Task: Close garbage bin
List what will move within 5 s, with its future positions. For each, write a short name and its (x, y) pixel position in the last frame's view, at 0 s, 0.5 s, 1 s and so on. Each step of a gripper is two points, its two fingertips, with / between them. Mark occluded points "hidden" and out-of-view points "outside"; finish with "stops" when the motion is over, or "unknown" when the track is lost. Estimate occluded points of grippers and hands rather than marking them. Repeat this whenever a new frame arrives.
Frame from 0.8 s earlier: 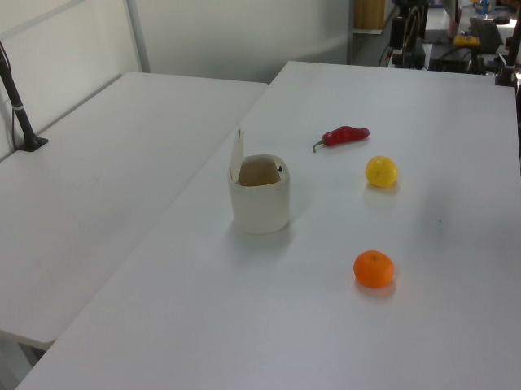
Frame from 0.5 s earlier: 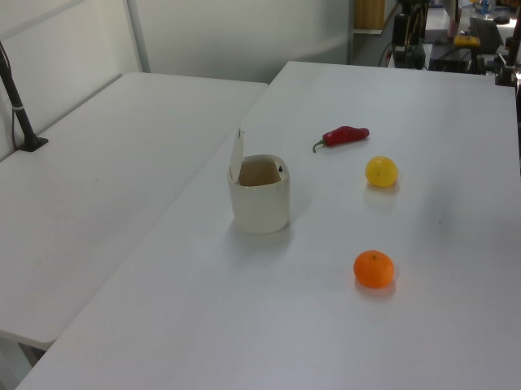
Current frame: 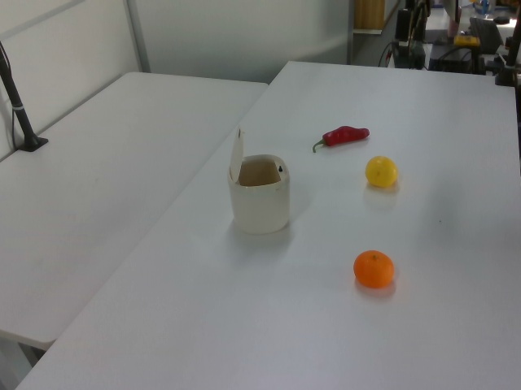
gripper: (418, 41)/(405, 57) (418, 42)/(405, 57) (413, 52)/(408, 58) (410, 59)/(410, 59) (396, 66)/(396, 66) (339, 80)/(339, 80) (286, 83)/(286, 83) (248, 103)/(248, 103) (227, 121)/(227, 121) (225, 122)/(224, 122) (232, 133)/(232, 133)

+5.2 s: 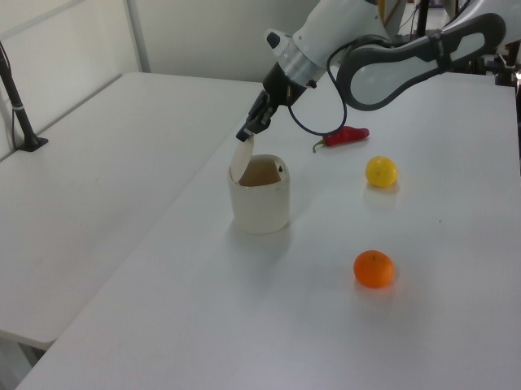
white garbage bin lid: (243, 157) (252, 163) (257, 167) stops
gripper: (240, 139)/(240, 139) (261, 152)/(261, 153) (269, 160)/(269, 160) (272, 167)/(272, 167) (272, 168)/(272, 168) (278, 164)/(278, 165) (319, 120)/(319, 120) (369, 89)/(369, 89) (390, 81)/(389, 81) (397, 68)/(386, 83) (399, 61)/(385, 79)

